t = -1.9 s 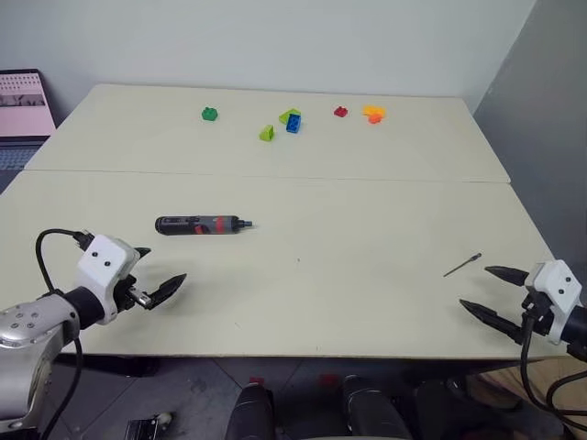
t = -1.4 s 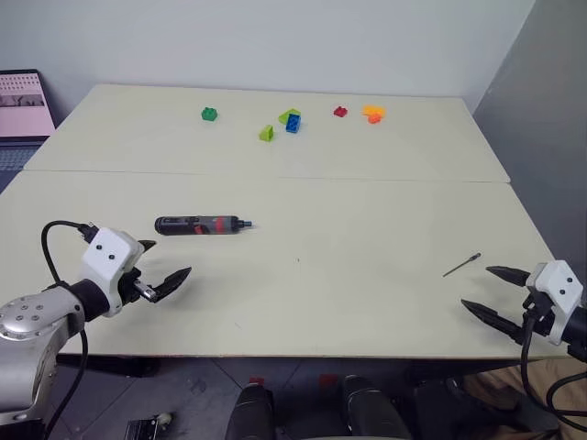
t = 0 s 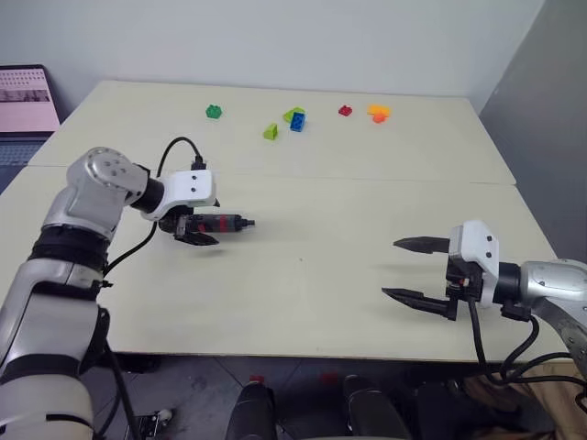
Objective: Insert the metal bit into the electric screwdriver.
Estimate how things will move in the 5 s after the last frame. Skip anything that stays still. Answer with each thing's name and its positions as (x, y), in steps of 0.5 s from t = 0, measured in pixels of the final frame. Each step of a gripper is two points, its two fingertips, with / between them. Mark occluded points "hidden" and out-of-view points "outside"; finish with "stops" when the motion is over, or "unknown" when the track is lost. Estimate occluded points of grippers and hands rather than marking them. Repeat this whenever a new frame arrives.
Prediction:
black electric screwdriver: (204, 224) (204, 224) (206, 223) (209, 221) (210, 222) (214, 217) (253, 191) (276, 186) (280, 200) (282, 208) (289, 213)
left gripper: (220, 206)/(219, 243) (227, 210)/(228, 242) (231, 211)/(233, 241) (235, 211)/(237, 239) (239, 214)/(240, 235) (241, 206)/(245, 221) (272, 166)/(280, 181) (275, 153)/(291, 161) (272, 169)/(292, 175) (273, 179)/(293, 186) (282, 183)/(302, 193)
right gripper: (393, 244)/(381, 289) (384, 240)/(373, 286) (377, 230)/(369, 278) (375, 227)/(368, 276) (377, 231)/(369, 281) (387, 221)/(377, 270) (409, 193)/(394, 240) (415, 165)/(397, 211) (408, 165)/(391, 210) (412, 183)/(397, 230) (440, 224)/(449, 266)

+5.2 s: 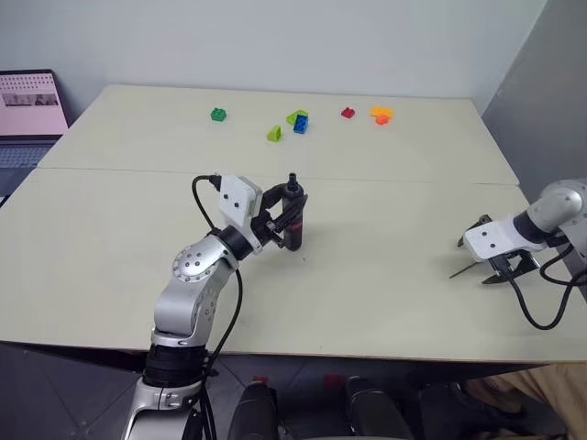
black electric screwdriver: (293, 214) (291, 216) (290, 218) (290, 213) (297, 204) (303, 216) stops
long metal bit: (470, 267) (465, 265) (458, 263) (440, 248) (398, 194) (367, 129) (341, 118) (314, 126) (304, 134) (302, 139) (303, 140)
left gripper: (287, 184)/(307, 194) (286, 186)/(306, 196) (285, 187)/(305, 197) (286, 182)/(306, 191) (290, 173)/(312, 181) (299, 185)/(318, 194) stops
right gripper: (458, 246)/(482, 283) (459, 253)/(475, 275) (459, 258)/(464, 267) (443, 245)/(442, 249) (399, 198)/(398, 202) (364, 138)/(362, 143) (338, 129)/(337, 133) (312, 137)/(311, 141) (302, 145)/(301, 148) (300, 149)/(299, 153) (301, 150)/(300, 154)

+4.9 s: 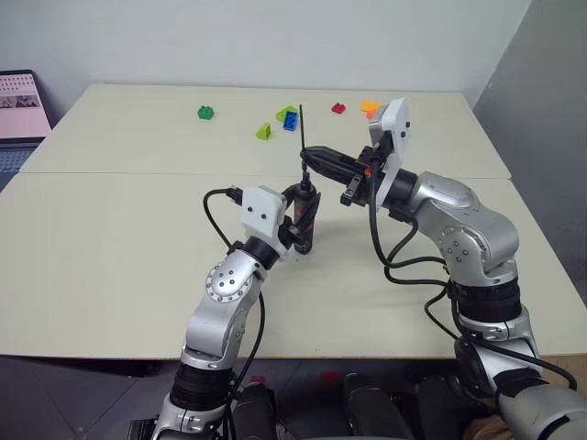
long metal bit: (304, 141) (301, 135) (307, 137) (309, 141) (306, 142) (309, 147) stops
right gripper: (302, 151)/(300, 155) (299, 145)/(298, 148) (305, 148)/(303, 152) (306, 150)/(305, 154) (305, 151)/(303, 156) (308, 155)/(306, 159) (309, 155)/(307, 159) (310, 156)/(309, 161) (311, 157)/(310, 162) (310, 162)/(308, 169) (310, 160)/(308, 178)

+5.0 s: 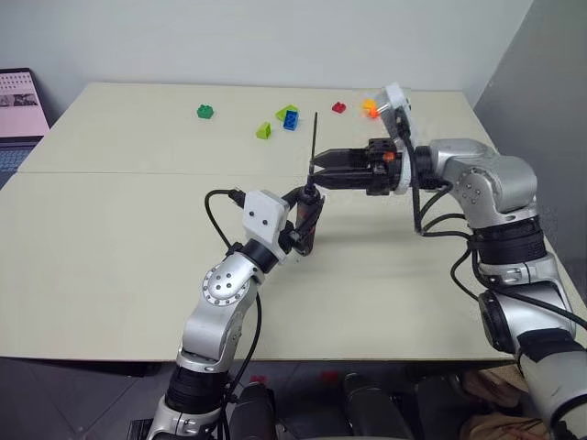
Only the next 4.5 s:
black electric screwdriver: (307, 218) (307, 218) (307, 218) (307, 218) (304, 206) (300, 186) (283, 174) (289, 200) (287, 203) (285, 204)
long metal bit: (313, 148) (313, 148) (313, 151) (313, 151) (319, 142) (328, 126) (337, 141) (352, 208) (349, 219) (346, 228)
left gripper: (305, 187)/(325, 196) (305, 187)/(325, 197) (305, 187)/(325, 197) (305, 187)/(325, 197) (305, 177)/(323, 189) (305, 161)/(320, 174) (301, 156)/(309, 173) (304, 193)/(307, 212) (264, 185)/(272, 215) (212, 186)/(224, 222)
right gripper: (310, 160)/(308, 178) (305, 147)/(302, 159) (305, 151)/(303, 158) (304, 154)/(303, 160) (323, 157)/(320, 171) (359, 158)/(352, 180) (396, 174)/(386, 203) (412, 197)/(403, 230) (420, 203)/(411, 234) (430, 208)/(421, 238)

